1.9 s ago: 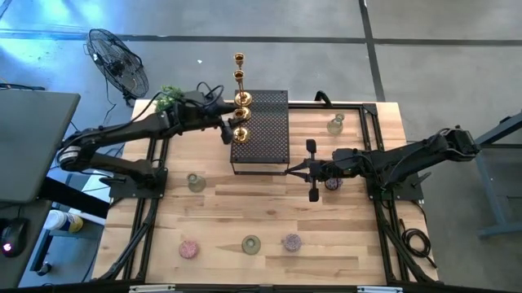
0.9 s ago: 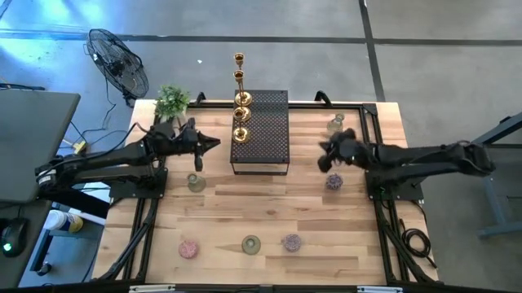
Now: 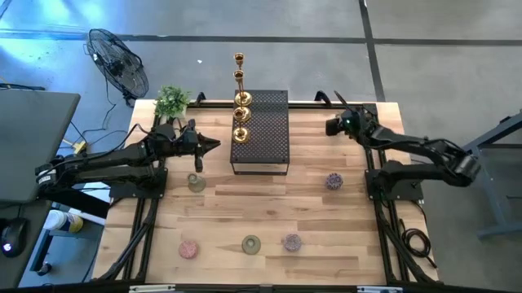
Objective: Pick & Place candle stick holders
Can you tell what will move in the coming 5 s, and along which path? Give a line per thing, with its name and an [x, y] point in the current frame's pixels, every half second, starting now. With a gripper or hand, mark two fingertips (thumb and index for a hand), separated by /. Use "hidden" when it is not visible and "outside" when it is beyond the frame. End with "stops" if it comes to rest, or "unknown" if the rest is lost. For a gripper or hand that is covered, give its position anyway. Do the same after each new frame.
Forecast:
clear glass candlestick holder: [335, 125] hidden [321, 107] [277, 89] [265, 90] [264, 92] stops
human hand: outside outside outside [299, 281]/[308, 278] [279, 261]/[295, 272] [286, 269]/[300, 273] [292, 278]/[304, 275] [298, 284]/[308, 276] outside outside outside
robot's left gripper: [220, 142]/[220, 143] [220, 142]/[220, 143] [220, 142]/[221, 144] [221, 143]/[221, 144] [221, 143]/[221, 144] [221, 143]/[221, 144] [220, 143]/[221, 144] [220, 144]/[220, 145] [213, 155]/[213, 155] [198, 171]/[200, 177] [188, 169]/[196, 183]
robot's right gripper: [333, 120]/[346, 119] [333, 117]/[339, 116] [321, 101]/[327, 99] [271, 89]/[275, 84] [261, 89]/[264, 84] [259, 91]/[263, 86] [259, 91]/[265, 83] [269, 90]/[275, 81] [286, 137]/[287, 136] [294, 142]/[294, 141] [294, 143]/[294, 143]

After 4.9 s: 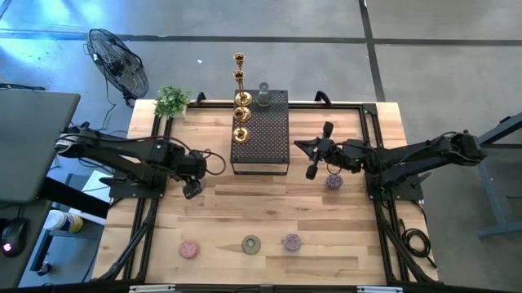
clear glass candlestick holder: [196, 182] [196, 182] [196, 182] [212, 189] [239, 195] [249, 190] [251, 191] stops
robot's left gripper: [189, 171]/[197, 184] [190, 167]/[198, 180] [190, 173]/[195, 182] [212, 186]/[214, 194] [251, 186]/[252, 195] [252, 180]/[253, 189] [254, 182]/[254, 192] [253, 176]/[252, 185] [237, 184]/[237, 184] [224, 164]/[224, 164] [221, 150]/[221, 150]
robot's right gripper: [294, 142]/[294, 142] [293, 143]/[293, 143] [293, 143]/[293, 143] [293, 143]/[294, 143] [293, 144]/[293, 143] [293, 144]/[293, 144] [293, 144]/[293, 144] [293, 144]/[293, 144] [293, 144]/[294, 144] [293, 147]/[293, 147] [291, 158]/[291, 158]

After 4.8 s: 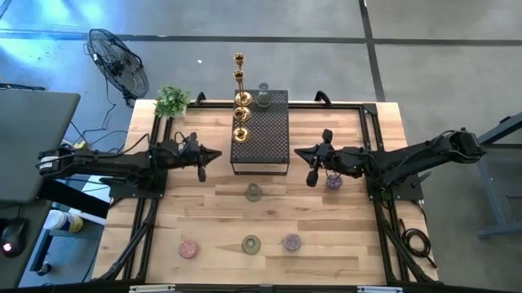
clear glass candlestick holder: [254, 192] [254, 192] [254, 192] [254, 192] [254, 192] [254, 192] [254, 192] [254, 192] [255, 193] [260, 172] [266, 146]
robot's right gripper: [294, 151]/[294, 151] [283, 175]/[283, 175] [269, 188]/[271, 182] [260, 191]/[264, 178] [258, 191]/[261, 178] [251, 196]/[255, 181] [248, 195]/[252, 178] [248, 194]/[250, 183] [249, 193]/[251, 184] [261, 190]/[263, 180] [269, 130]/[272, 122]

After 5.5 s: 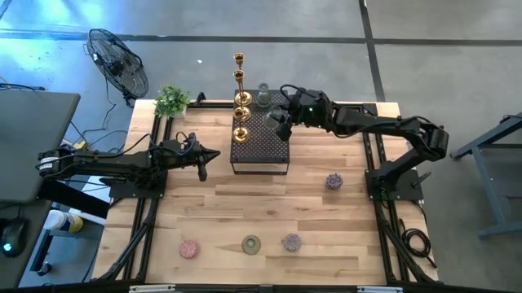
clear glass candlestick holder: [272, 119] [273, 115] [269, 113] [265, 111] stops
robot's right gripper: [270, 113]/[275, 106] [271, 110]/[275, 103] [268, 108]/[272, 101] [261, 108]/[265, 101] [261, 109]/[266, 101] [260, 107]/[264, 99] [257, 108]/[262, 100] [261, 103]/[267, 92] [274, 138]/[275, 132] [272, 205]/[272, 204] [260, 239]/[256, 223]

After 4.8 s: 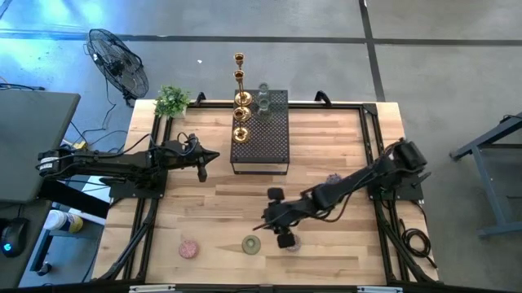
clear glass candlestick holder: [251, 244] [251, 244] [251, 244] [251, 244] [256, 225] [259, 176] [262, 135] stops
robot's right gripper: [264, 228]/[262, 220] [255, 246]/[250, 228] [253, 254]/[246, 236] [249, 251]/[244, 237] [250, 250]/[246, 241] [255, 158]/[258, 150] [259, 130]/[263, 122] [258, 130]/[261, 122] [255, 129]/[260, 117] [274, 141]/[277, 133] [327, 176]/[328, 175]

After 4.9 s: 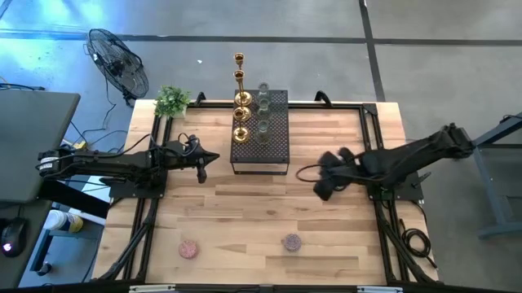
purple textured glass candle holder: hidden hidden hidden hidden [322, 170] [306, 145] [291, 119] [279, 99] stops
robot's right gripper: [318, 173]/[319, 172] [334, 185]/[346, 177] [326, 185]/[340, 175] [329, 185]/[338, 177] [315, 174]/[324, 165] [294, 118]/[302, 108] [278, 105]/[285, 95] stops

